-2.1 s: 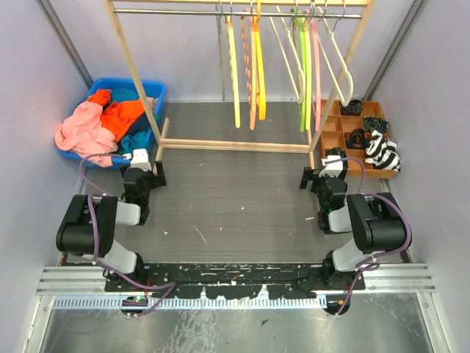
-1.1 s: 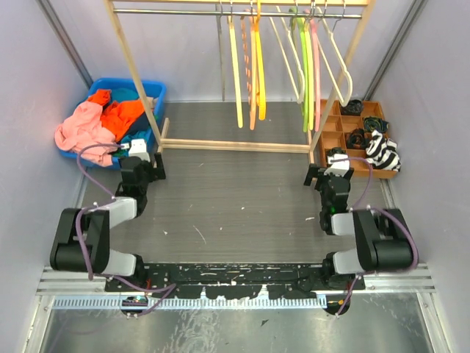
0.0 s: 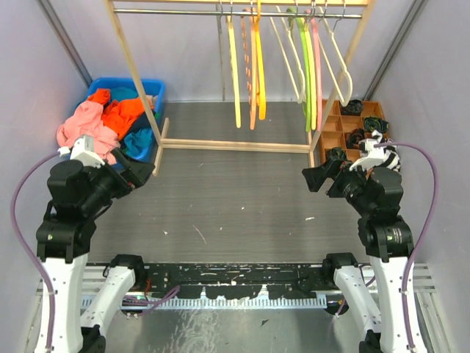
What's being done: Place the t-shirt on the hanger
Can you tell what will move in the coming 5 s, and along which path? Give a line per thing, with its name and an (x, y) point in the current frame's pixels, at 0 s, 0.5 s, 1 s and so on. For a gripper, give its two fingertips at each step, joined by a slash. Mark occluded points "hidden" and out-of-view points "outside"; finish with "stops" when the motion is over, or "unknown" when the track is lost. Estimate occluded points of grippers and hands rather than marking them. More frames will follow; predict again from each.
robot's left gripper: (133, 175)/(153, 165) (136, 193)/(156, 180) (133, 192)/(153, 178) (149, 206)/(168, 192) (173, 218)/(192, 209) (181, 214)/(200, 207) (182, 216)/(200, 210) (175, 216)/(194, 207) (158, 194)/(179, 181) (123, 176)/(142, 158) (102, 147)/(113, 136)
robot's right gripper: (305, 170)/(329, 172) (300, 173)/(319, 178) (295, 177)/(313, 183) (287, 184)/(304, 192) (285, 187)/(301, 195) (284, 192)/(301, 198) (284, 193)/(302, 199) (284, 193)/(301, 199) (282, 191)/(298, 198) (278, 186)/(291, 193) (277, 185)/(288, 191)

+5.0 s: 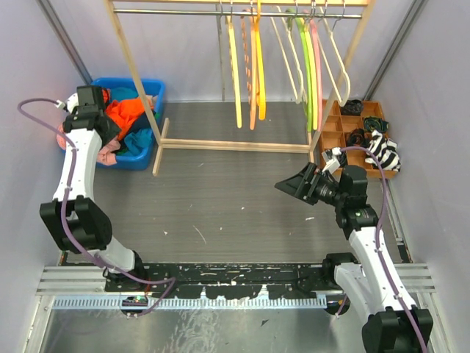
salmon pink t-shirt: (87, 134) (87, 134) (88, 134) (93, 133) (98, 131) (98, 131) (93, 136) (95, 144) (97, 141) (97, 145) (98, 149)
robot's left gripper: (101, 146)/(112, 136) (74, 129)/(92, 115) (74, 147)/(87, 137) (82, 139)/(82, 139) (83, 125)/(83, 125) (87, 121)/(87, 121) (52, 99)/(52, 99) (80, 126)/(80, 126) (93, 102)/(93, 102) (105, 109)/(105, 109) (113, 126)/(119, 124)
robot's right gripper: (277, 185)/(288, 191) (273, 186)/(283, 194) (268, 186)/(280, 194) (265, 187)/(278, 194) (265, 189)/(277, 194) (266, 189)/(278, 194) (266, 188)/(278, 194) (262, 187)/(274, 193) (258, 187)/(270, 193) stops

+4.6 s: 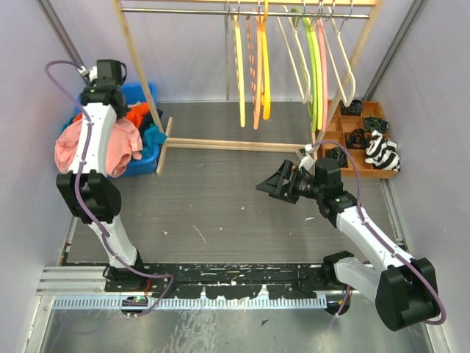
salmon pink t-shirt: (98, 147) (98, 149) (98, 151) (101, 153) (105, 153) (112, 163) (119, 165) (129, 160) (144, 177) (158, 188) (160, 190)
robot's left gripper: (115, 118)/(115, 118) (110, 129)/(123, 123) (96, 140)/(119, 127) (87, 165)/(110, 149) (97, 154)/(97, 154) (62, 113)/(62, 113) (67, 103)/(67, 103) (104, 88)/(104, 88) (164, 129)/(164, 129) (204, 156)/(204, 156) (209, 160)/(209, 160)
robot's right gripper: (257, 188)/(269, 194) (258, 189)/(270, 196) (256, 193)/(267, 199) (251, 197)/(262, 202) (250, 196)/(260, 202) (249, 197)/(259, 202) (249, 197)/(259, 202) (249, 197)/(259, 202) (238, 191)/(247, 197) (204, 193)/(213, 192) (192, 182)/(209, 180)

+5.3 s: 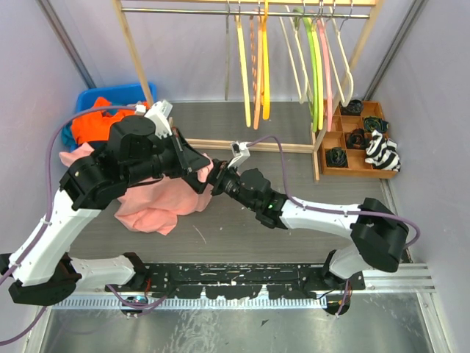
salmon pink t-shirt: (154, 188) (157, 192) (203, 200) (253, 217) (241, 222) (236, 223) (236, 223) (239, 220) (246, 217) (255, 214) (255, 214)
robot's left gripper: (208, 162)/(208, 162) (196, 166)/(199, 165) (156, 155)/(177, 151) (150, 168)/(171, 163) (128, 180)/(143, 169) (117, 180)/(127, 170) (110, 177)/(121, 163) (139, 187)/(154, 176) (173, 214)/(192, 208) (205, 218)/(225, 217) (202, 237)/(222, 236)
robot's right gripper: (184, 176)/(200, 174) (193, 189)/(193, 189) (245, 178)/(245, 178) (277, 173)/(277, 173) (250, 188)/(251, 188) (234, 196)/(235, 196) (236, 195)/(236, 194) (242, 185)/(242, 185) (266, 174)/(266, 174) (288, 166)/(288, 166) (291, 168)/(292, 168)

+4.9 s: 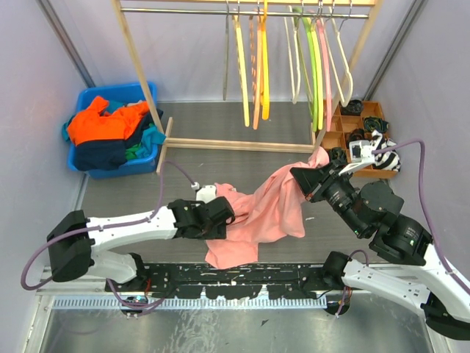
salmon pink t-shirt: (257, 215) (248, 209) (227, 196) (205, 201) (213, 213) (218, 214) (223, 212) stops
robot's left gripper: (202, 234)/(222, 233) (210, 232)/(210, 232) (167, 169)/(167, 169) (165, 157)/(165, 157) (217, 185)/(217, 185) (260, 188)/(260, 188) (278, 194)/(284, 195) (244, 181)/(270, 186) (199, 212)/(220, 211) (185, 229)/(204, 227) (189, 228)/(200, 227)
robot's right gripper: (291, 168)/(292, 168) (292, 170)/(293, 170) (282, 170)/(283, 170) (255, 192)/(269, 190) (256, 208)/(272, 205) (270, 210)/(282, 208) (281, 207)/(293, 206) (276, 207)/(298, 206) (252, 216)/(271, 212) (238, 218)/(255, 213) (240, 215)/(257, 210)

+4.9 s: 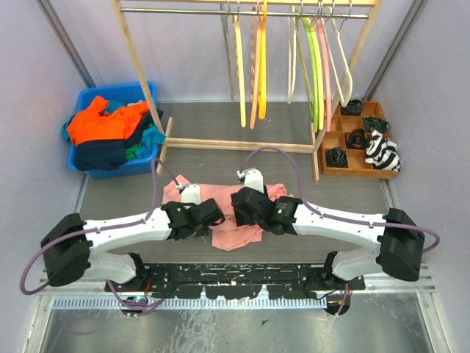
salmon pink t-shirt: (226, 212) (226, 212) (226, 212) (225, 211) (225, 210) (225, 210) (225, 210) (225, 210) (223, 209) (217, 205) (225, 210)
robot's left gripper: (187, 229)/(202, 227) (194, 222)/(198, 222) (190, 219)/(199, 218) (190, 225)/(208, 223) (182, 224)/(196, 222) (182, 214)/(199, 210) (188, 221)/(207, 219) (187, 221)/(205, 219) (185, 211)/(185, 211) (172, 173)/(172, 173) (187, 155)/(187, 155)
robot's right gripper: (239, 214)/(257, 209) (244, 213)/(258, 209) (249, 209)/(251, 208) (242, 203)/(243, 202) (235, 197)/(237, 197) (238, 196)/(240, 196) (232, 190)/(234, 190) (231, 189)/(233, 189) (234, 191)/(236, 190) (235, 182)/(236, 182) (253, 169)/(254, 168)

